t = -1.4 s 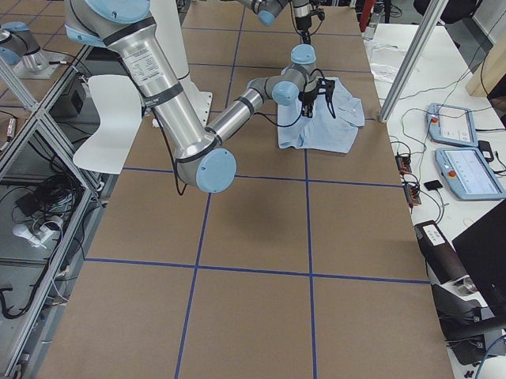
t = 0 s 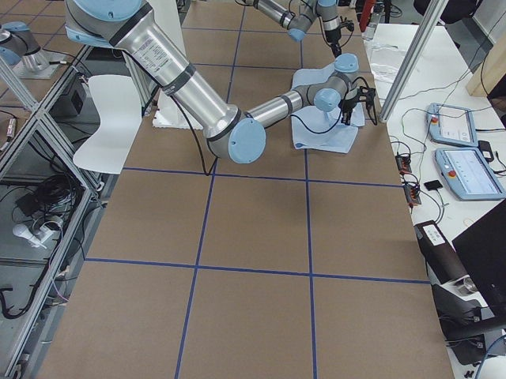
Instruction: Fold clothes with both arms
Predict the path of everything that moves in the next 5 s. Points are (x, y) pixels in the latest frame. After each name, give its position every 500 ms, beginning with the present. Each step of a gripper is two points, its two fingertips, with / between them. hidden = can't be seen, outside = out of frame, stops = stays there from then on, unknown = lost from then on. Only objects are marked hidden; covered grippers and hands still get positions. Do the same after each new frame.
light blue shirt: (327, 111) (326, 112) (326, 113) (326, 113) (326, 113) (326, 113) (326, 113) (326, 113) (326, 113) (315, 121) (295, 132)
robot's left gripper: (337, 64)/(337, 64) (339, 67)/(339, 67) (340, 67)/(340, 67) (340, 63)/(342, 67) (339, 58)/(343, 63) (338, 57)/(342, 62) (338, 56)/(342, 61) (338, 55)/(342, 60) stops
robot's right gripper: (347, 124)/(347, 124) (347, 126)/(347, 127) (345, 126)/(345, 126) (343, 126)/(342, 133) (330, 125)/(328, 141) (303, 135)/(301, 150) (297, 141)/(296, 153) (295, 142)/(294, 149) (294, 144)/(294, 144) (280, 145)/(280, 145) (254, 153)/(254, 153)

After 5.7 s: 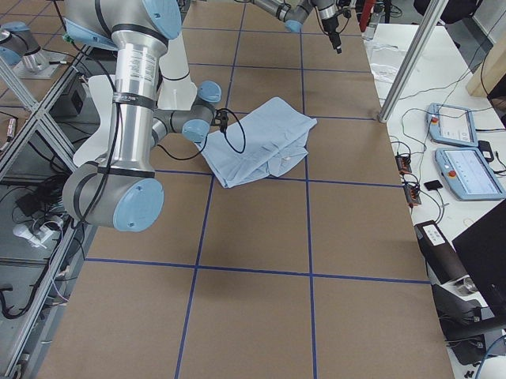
light blue shirt: (257, 144) (250, 144) (242, 144) (239, 144) (239, 144) (239, 144) (239, 144) (239, 144) (240, 143) (254, 135) (272, 124)
robot's left gripper: (335, 50)/(339, 54) (334, 50)/(338, 54) (322, 53)/(324, 56) (290, 74)/(295, 76) (264, 94)/(270, 96) (259, 100)/(264, 103) (263, 100)/(267, 103) (264, 102)/(269, 105) (270, 104)/(270, 104) (282, 95)/(282, 95) (307, 87)/(307, 87)
robot's right gripper: (197, 140)/(197, 140) (177, 131)/(177, 133) (203, 115)/(202, 129) (237, 104)/(234, 123) (252, 98)/(249, 118) (254, 98)/(252, 118) stops

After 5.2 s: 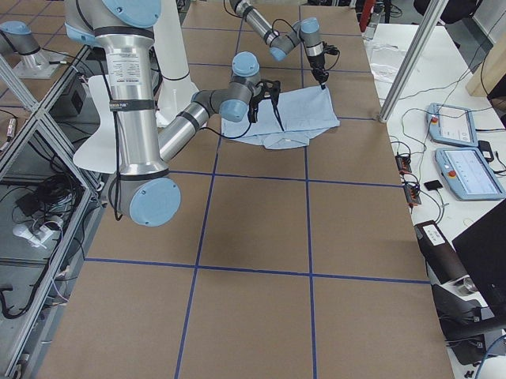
robot's left gripper: (320, 89)/(320, 89) (334, 93)/(334, 93) (336, 91)/(337, 91) (324, 77)/(331, 80) (310, 65)/(315, 67) (306, 64)/(311, 65) (305, 65)/(310, 66) stops
robot's right gripper: (258, 100)/(255, 120) (260, 103)/(257, 123) (262, 106)/(260, 125) (264, 99)/(262, 116) (262, 103)/(263, 116) (256, 113)/(259, 123) (253, 119)/(256, 128) (252, 121)/(255, 130) (253, 121)/(257, 130) stops

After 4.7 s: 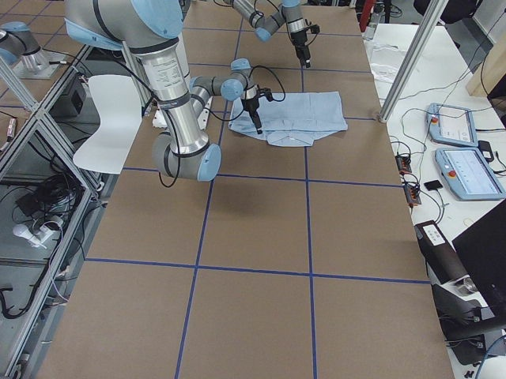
robot's right gripper: (255, 125)/(260, 134) (254, 123)/(259, 132) (255, 123)/(258, 129) (255, 123)/(255, 123) (255, 122)/(255, 122) (254, 128)/(254, 128) (253, 134)/(253, 134) (253, 133)/(255, 137) (257, 127)/(261, 137) (261, 128)/(266, 137) (265, 131)/(269, 140)

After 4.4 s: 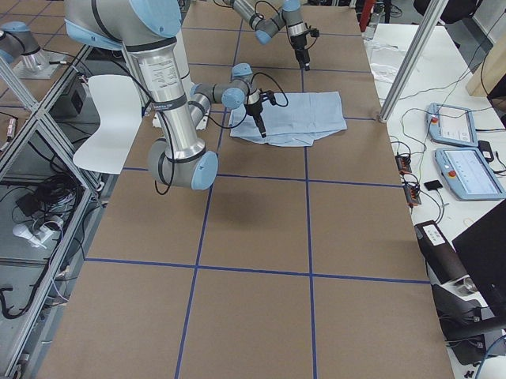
robot's left gripper: (302, 70)/(307, 72) (302, 70)/(307, 72) (302, 70)/(307, 72) (302, 70)/(307, 72) (302, 69)/(307, 71) (293, 70)/(297, 72) (260, 80)/(265, 83) (241, 89)/(245, 93) (233, 93)/(237, 97) (234, 95)/(238, 99) (236, 96)/(239, 99)
robot's right gripper: (261, 128)/(265, 137) (264, 130)/(268, 140) (272, 137)/(277, 146) (278, 145)/(283, 154) (283, 133)/(288, 143) (272, 116)/(276, 129) (264, 109)/(265, 124) (260, 107)/(260, 122) stops

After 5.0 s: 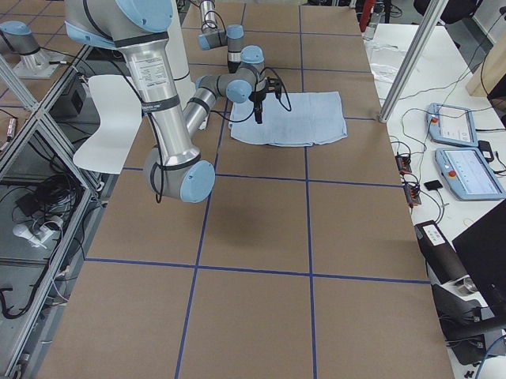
robot's right gripper: (260, 108)/(260, 123) (260, 109)/(260, 124) (256, 108)/(256, 124) (244, 110)/(239, 124) (237, 117)/(229, 129) (241, 119)/(231, 130) (238, 122)/(228, 132) (237, 123)/(228, 132) stops

